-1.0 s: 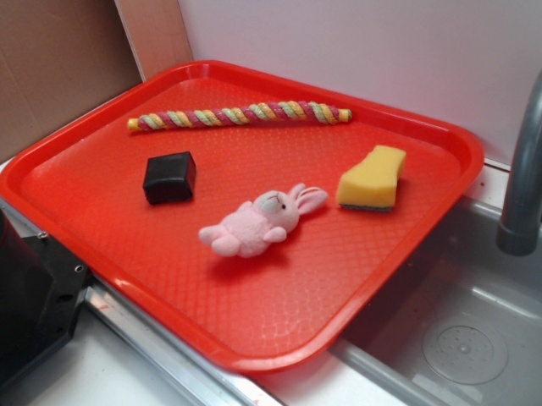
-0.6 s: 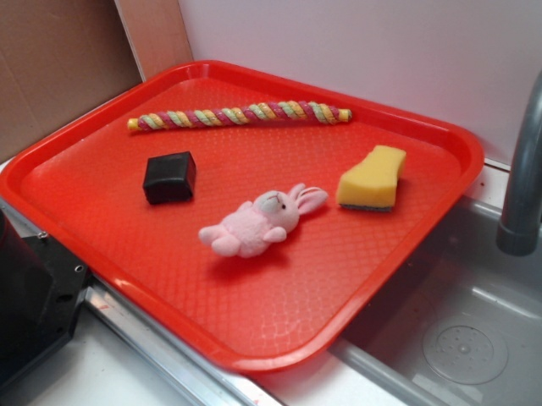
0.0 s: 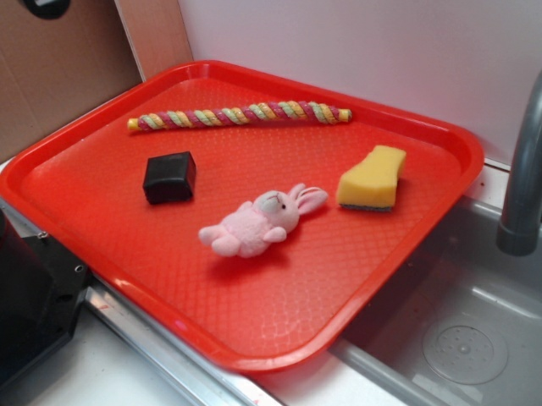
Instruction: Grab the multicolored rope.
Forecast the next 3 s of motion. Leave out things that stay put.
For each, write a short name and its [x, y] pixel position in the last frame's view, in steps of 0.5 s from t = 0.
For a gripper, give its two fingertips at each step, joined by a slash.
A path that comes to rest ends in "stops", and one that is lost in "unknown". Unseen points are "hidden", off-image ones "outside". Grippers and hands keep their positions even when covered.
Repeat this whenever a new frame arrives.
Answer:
multicolored rope: [240, 116] [240, 116] [240, 116] [240, 116] [240, 116] [227, 114] [172, 73]
robot's right gripper: outside/[61, 10] [107, 21]/[121, 45] [164, 65]/[174, 90] [198, 102]/[205, 129] [207, 119]/[210, 138] [201, 122]/[204, 135] [144, 70]/[159, 79]

